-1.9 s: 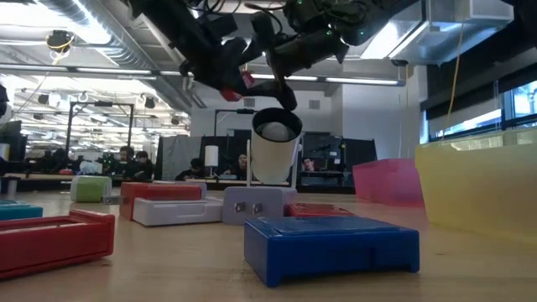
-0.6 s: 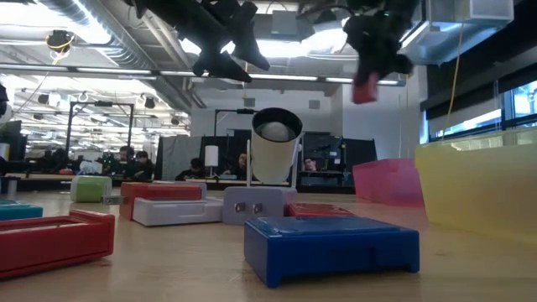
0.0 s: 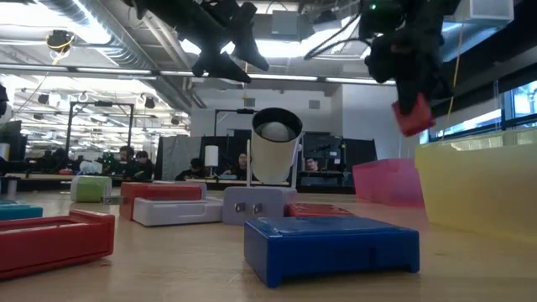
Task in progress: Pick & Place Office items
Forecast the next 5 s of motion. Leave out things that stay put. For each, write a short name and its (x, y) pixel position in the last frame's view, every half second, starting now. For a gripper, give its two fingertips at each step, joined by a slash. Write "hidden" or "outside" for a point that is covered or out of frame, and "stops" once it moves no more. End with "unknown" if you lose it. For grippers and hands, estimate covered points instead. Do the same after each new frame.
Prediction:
small red charger: (413, 115) (514, 59) hidden hidden hidden hidden hidden hidden hidden hidden hidden
pale gray USB charger: (180, 191) (180, 191) (180, 191) (180, 191) (180, 191) (180, 191) (180, 191) (180, 187) (180, 183) (193, 160) (225, 109)
robot's left gripper: (252, 81)/(268, 69) (249, 84)/(265, 74) (245, 89)/(261, 80) (245, 91)/(261, 81) (233, 109)/(242, 92) (221, 114)/(208, 104) (209, 138)/(188, 134) (192, 175)/(169, 175) (181, 211)/(154, 210) (189, 203)/(174, 204) (212, 171)/(206, 172)
robot's right gripper: (406, 113)/(413, 119) outside/(530, 73) outside (532, 154)/(524, 171) outside (512, 140)/(535, 160) (379, 99)/(403, 129) (343, 97)/(363, 125) (333, 99)/(351, 125) (332, 100)/(350, 126) (320, 100)/(335, 122)

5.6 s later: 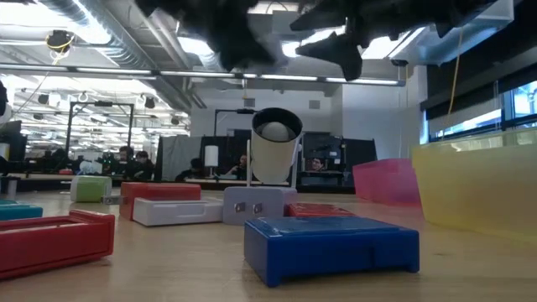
pale gray USB charger: (264, 49) (284, 18) (287, 12) (288, 12) (287, 14) (300, 26) (395, 24) hidden hidden hidden hidden
robot's left gripper: (276, 68)/(276, 61) (292, 37)/(293, 28) (291, 36)/(292, 24) (300, 15)/(301, 2) (299, 17)/(301, 2) (295, 34)/(301, 4) (281, 59)/(286, 27) (253, 93)/(261, 69) (242, 100)/(249, 79) (211, 117)/(217, 96) (146, 128)/(147, 107)
robot's right gripper: (291, 28)/(295, 50) (288, 3)/(290, 24) outside/(291, 19) outside/(291, 15) outside/(291, 9) (297, 16)/(299, 30) (377, 5)/(380, 28) outside outside outside outside

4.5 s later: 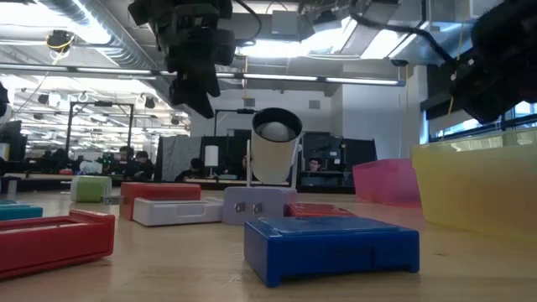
green and white charger: (91, 189) (91, 189) (91, 189) (91, 189) (92, 189) (153, 135) (238, 52) (289, 23) (302, 54) (310, 63) (312, 65)
robot's left gripper: (211, 117)/(217, 96) (146, 128)/(147, 107) (128, 135)/(103, 125) (98, 166)/(72, 162) (99, 195)/(83, 196) (140, 166)/(135, 163) (254, 44)/(255, 40) (287, 41)/(291, 39) (305, 70)/(312, 69) (312, 70)/(318, 68) (310, 69)/(318, 68)
robot's right gripper: outside outside outside outside outside outside (437, 47)/(440, 72) (326, 13)/(330, 34) (305, 45)/(316, 77) (299, 60)/(309, 85) (302, 66)/(308, 82)

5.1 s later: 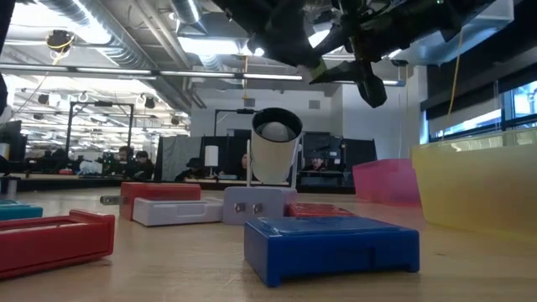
green and white charger: (312, 65) (420, 38) (484, 21) hidden hidden hidden hidden hidden hidden hidden hidden
lavender charger: hidden hidden hidden hidden hidden hidden hidden hidden hidden (143, 80) (286, 8)
robot's left gripper: (310, 67)/(319, 64) (309, 64)/(325, 51) (295, 77)/(309, 68) (252, 103)/(267, 94) (155, 105)/(159, 89) (43, 104)/(10, 93) outside outside outside (177, 82)/(169, 76) (300, 8)/outside
robot's right gripper: (302, 66)/(308, 81) (344, 65)/(350, 83) outside outside outside outside outside outside outside (377, 40)/(385, 62) outside/(327, 4)

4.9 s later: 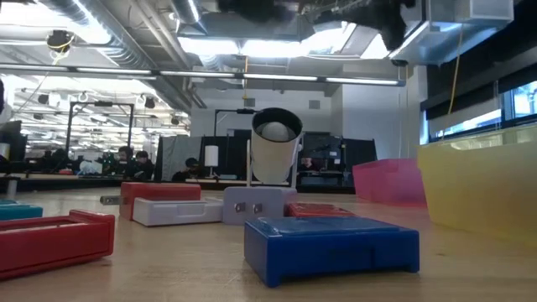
lavender charger: (286, 8) hidden hidden hidden hidden hidden hidden (449, 12) hidden hidden hidden
robot's left gripper: (279, 27)/(283, 21) outside outside outside outside outside outside outside (303, 14)/outside (289, 32)/(304, 12) (283, 38)/(298, 14)
robot's right gripper: outside/(334, 16) outside outside outside outside outside outside outside/(356, 14) outside outside outside

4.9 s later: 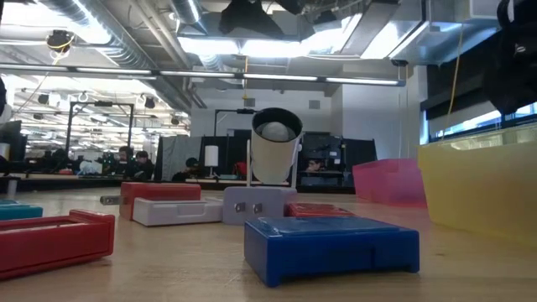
red charger with metal prongs: (159, 201) (159, 201) (159, 201) (159, 201) (160, 200) (162, 193) (165, 187) (167, 186) (170, 173) (234, 102) (299, 32)
yellow plastic bin: (482, 184) (488, 184) (492, 184) (496, 184) stops
robot's left gripper: (283, 38)/(298, 15) (243, 49)/(244, 18) (188, 96)/(201, 74) (177, 113)/(188, 96) (168, 171)/(174, 166) (170, 188)/(177, 192) (170, 185)/(175, 191) (163, 191)/(173, 199) (152, 190)/(161, 192) (159, 190)/(163, 190) (292, 57)/(299, 39)
robot's right gripper: outside outside outside outside outside/(533, 104) (495, 71)/(497, 102) (452, 77)/(459, 102) (439, 70)/(448, 96) (439, 69)/(447, 95) (427, 65)/(436, 91) outside/(367, 6)

